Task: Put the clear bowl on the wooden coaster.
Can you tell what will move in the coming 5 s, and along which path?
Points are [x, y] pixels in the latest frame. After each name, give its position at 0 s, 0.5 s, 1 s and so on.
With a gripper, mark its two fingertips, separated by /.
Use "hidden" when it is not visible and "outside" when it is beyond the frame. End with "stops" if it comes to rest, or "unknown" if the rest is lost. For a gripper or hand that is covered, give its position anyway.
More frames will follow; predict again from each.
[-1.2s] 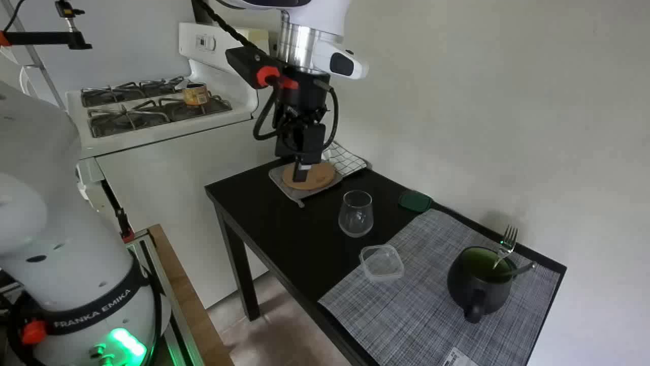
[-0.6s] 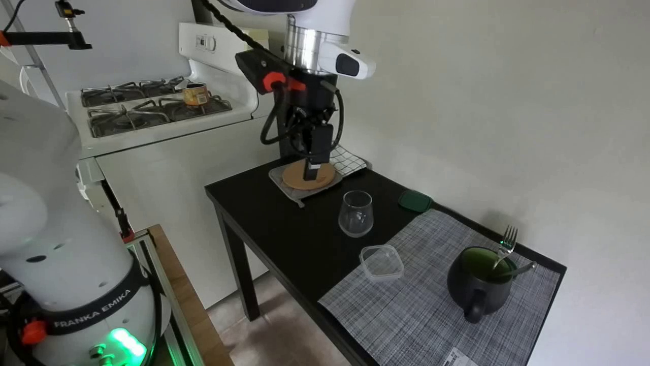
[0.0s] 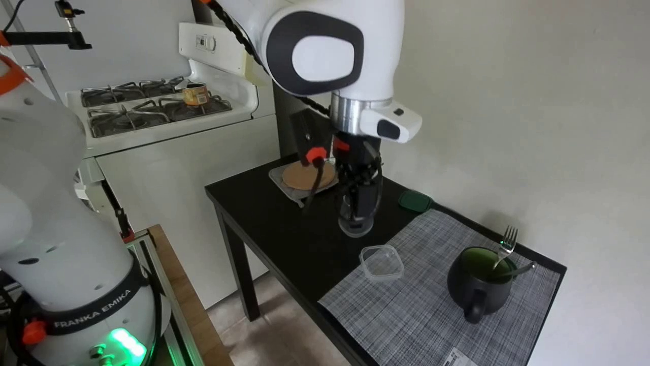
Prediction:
clear plastic bowl: [382, 263] [382, 263] [382, 263] [382, 263] [382, 263] [384, 260] [391, 238] [363, 183] [314, 141] [302, 134] [289, 139]
gripper: [356, 225]/[343, 196] [361, 248]/[349, 216] [366, 277]/[360, 239] [376, 293]/[375, 257] [382, 282]/[378, 258] [384, 279]/[383, 274] [398, 259]/[397, 256] [391, 198]/[390, 195] [326, 148]/[324, 146] [315, 146]/[314, 144] [304, 149]/[303, 148]

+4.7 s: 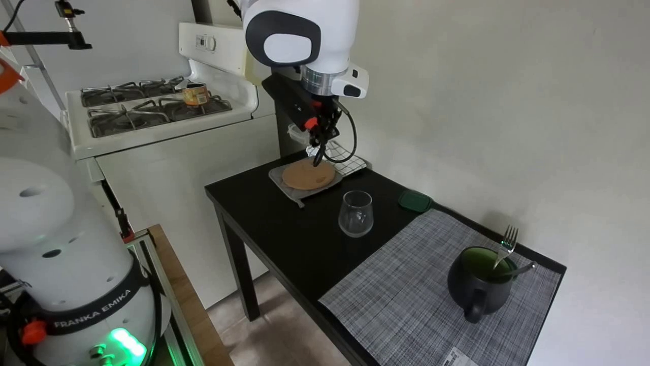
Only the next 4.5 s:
clear plastic bowl: [303, 134] [282, 140] [266, 135] [280, 145] [294, 156] [300, 164] [304, 168] stops
gripper: [316, 146]/[314, 145] [293, 149]/[292, 147] [276, 146]/[275, 145] [286, 148]/[285, 146] [296, 167]/[295, 166] [303, 176]/[303, 174] [306, 181]/[304, 175] [307, 182]/[300, 165] [299, 152]/[286, 133] [299, 137]/[279, 121]

